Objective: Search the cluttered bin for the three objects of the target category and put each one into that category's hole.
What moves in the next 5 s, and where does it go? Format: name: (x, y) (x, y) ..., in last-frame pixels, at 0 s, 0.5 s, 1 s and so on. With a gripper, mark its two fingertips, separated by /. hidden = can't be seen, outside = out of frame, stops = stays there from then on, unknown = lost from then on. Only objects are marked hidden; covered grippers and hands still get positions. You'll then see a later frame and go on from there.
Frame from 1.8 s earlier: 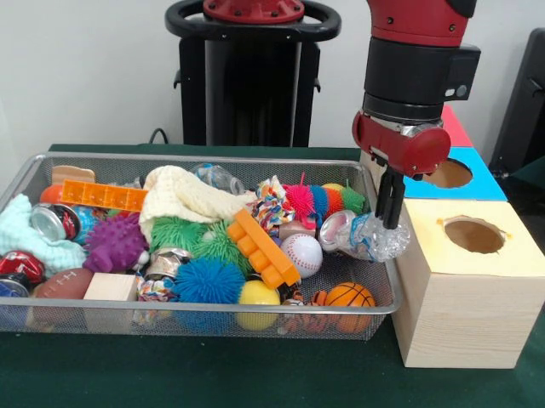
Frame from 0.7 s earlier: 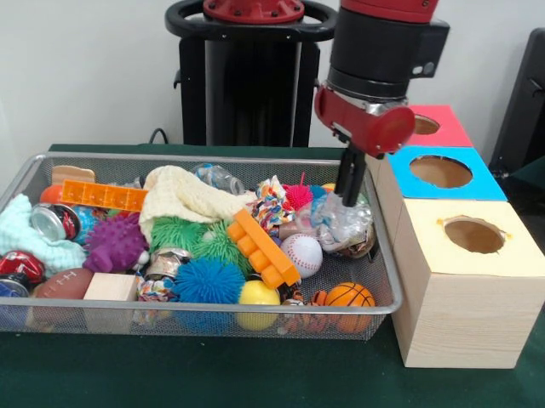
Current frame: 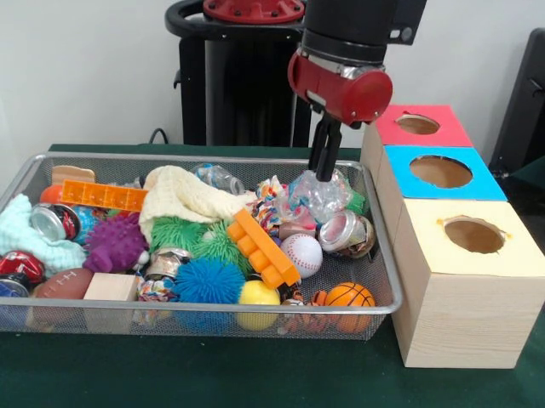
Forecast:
crushed clear plastic bottle with blue label: (313, 198) (343, 241) (336, 266) (325, 271) stops
gripper: (314, 172)/(314, 172) (352, 161)/(352, 161) (394, 162)/(394, 162) (418, 162)/(418, 162) (422, 162)/(422, 162) (399, 168)/(399, 168) (394, 171)/(373, 161) (395, 175)/(366, 162) (377, 186)/(348, 171) (353, 206)/(326, 191) (347, 221)/(322, 205)

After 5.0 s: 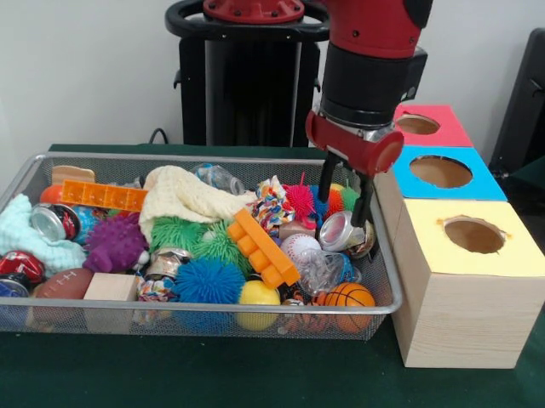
crushed clear plastic bottle with blue label: (326, 271) (326, 271) (326, 271) (324, 270) (324, 269) (327, 267) (330, 263) (331, 255) (336, 231) (341, 196) (345, 164)
gripper: (347, 220)/(322, 205) (360, 245)/(335, 229) (356, 260)/(332, 246) (337, 267)/(313, 252) (321, 268)/(298, 253) (338, 269)/(326, 262) (338, 269)/(330, 264) (337, 266)/(330, 262) (346, 230)/(337, 227) (351, 197)/(342, 193) (356, 163)/(346, 160)

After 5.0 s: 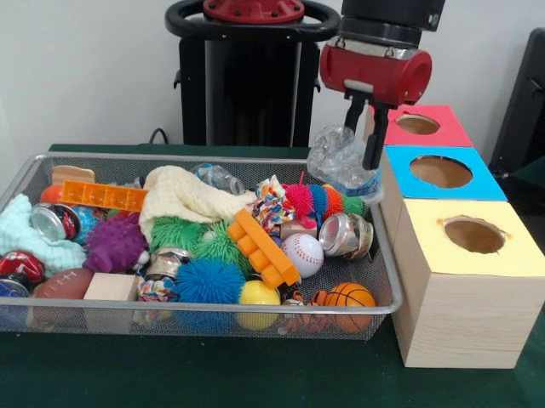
crushed clear plastic bottle with blue label: (345, 164) (365, 153) (395, 152) (426, 150) (457, 143) (420, 135) (382, 129) (371, 125) (382, 122) (399, 120) (405, 118)
gripper: (356, 163)/(346, 160) (375, 154)/(365, 151) (395, 156)/(385, 153) (440, 150)/(430, 147) (468, 145)/(458, 142) (433, 135)/(423, 132) (385, 131)/(376, 128) (378, 127)/(369, 124) (391, 123)/(383, 120) (407, 121)/(399, 118) (415, 120)/(406, 117)

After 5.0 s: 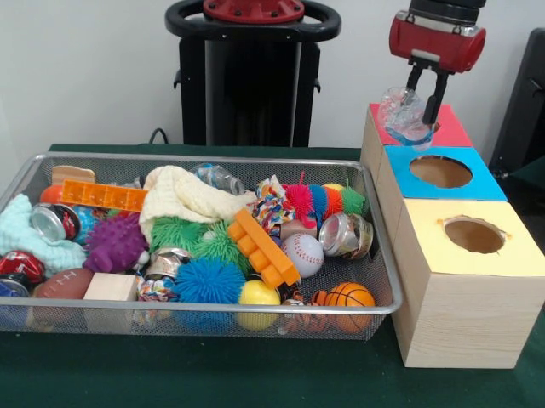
crushed clear plastic bottle with blue label: (405, 118) (411, 131) (432, 146) (447, 160) (445, 166) (447, 166) (444, 166) (443, 165) (445, 165) (445, 165) (439, 166)
gripper: (415, 120)/(406, 117) (420, 132)/(411, 128) (445, 151)/(436, 147) (457, 164)/(448, 160) (458, 175)/(442, 170) (460, 182)/(429, 172) (458, 182)/(427, 172) (457, 171)/(426, 161) (471, 155)/(438, 145) (469, 162)/(436, 153) (461, 172)/(430, 163)

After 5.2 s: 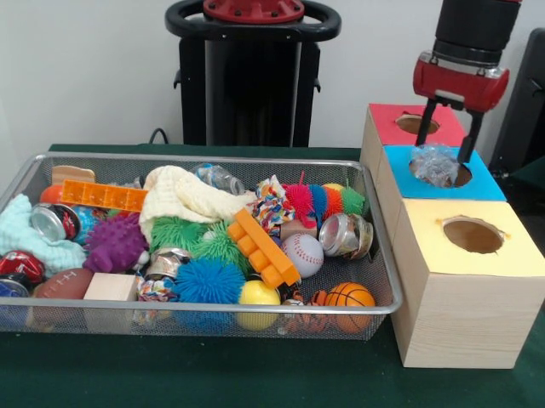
gripper: (451, 160)/(421, 150) (427, 132)/(398, 123) (407, 129)/(380, 121) (364, 141)/(339, 132) (333, 173)/(309, 164) (286, 180)/(263, 172) (249, 163)/(224, 156) (310, 151)/(279, 148) (405, 150)/(374, 153) (449, 175)/(419, 183) (473, 181)/(444, 193)

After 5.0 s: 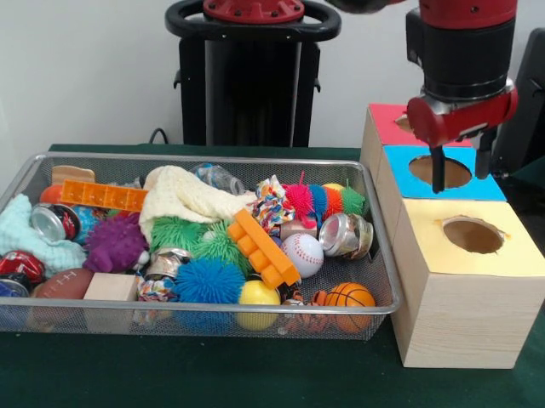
gripper: (473, 181)/(444, 193) (479, 107)/(450, 118) (460, 81)/(437, 91) (418, 77)/(396, 87) (348, 84)/(321, 92) (302, 78)/(273, 83) (265, 76)/(237, 80) (229, 75)/(202, 77) (223, 88)/(196, 89) (246, 98)/(220, 100) (264, 108)/(240, 112)

